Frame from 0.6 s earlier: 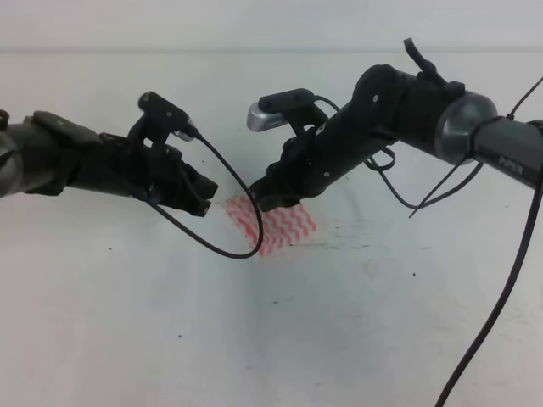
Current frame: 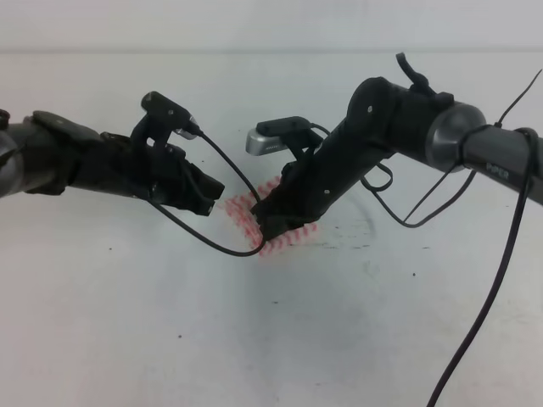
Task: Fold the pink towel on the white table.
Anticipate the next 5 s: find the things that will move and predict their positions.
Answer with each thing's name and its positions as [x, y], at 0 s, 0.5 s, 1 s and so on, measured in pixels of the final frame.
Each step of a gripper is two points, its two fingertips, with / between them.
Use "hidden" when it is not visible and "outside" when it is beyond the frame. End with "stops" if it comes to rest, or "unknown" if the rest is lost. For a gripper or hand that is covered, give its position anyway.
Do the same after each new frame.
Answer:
pink zigzag towel: [271, 217] [271, 217] [271, 217] [271, 217] [269, 217] [268, 217] [268, 217] [268, 217] [272, 222] [281, 238] [281, 238]
left gripper: [210, 210]/[223, 187] [232, 218]/[243, 200] [255, 225]/[263, 213] [252, 237]/[261, 223] [243, 219]/[248, 200] [256, 206]/[258, 186] [279, 205]/[280, 185] [300, 205]/[301, 187] [300, 224]/[305, 212] [311, 232]/[318, 220] [306, 193]/[310, 176]
right gripper: [253, 212]/[266, 237] [278, 184]/[293, 207] [302, 156]/[321, 177] [309, 139]/[328, 162] [305, 132]/[320, 155] [307, 123]/[322, 147] [314, 113]/[328, 137] [320, 104]/[334, 128] [320, 104]/[334, 128] [320, 104]/[334, 128] [327, 95]/[343, 119]

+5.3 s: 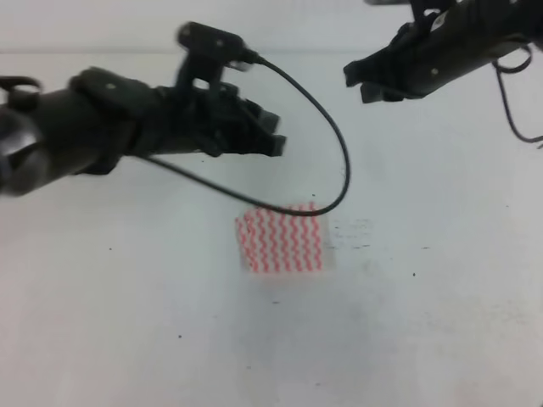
right gripper: [346, 75]/[364, 98] [428, 100]/[440, 125] [483, 117]/[491, 142] outside outside outside outside outside outside outside outside

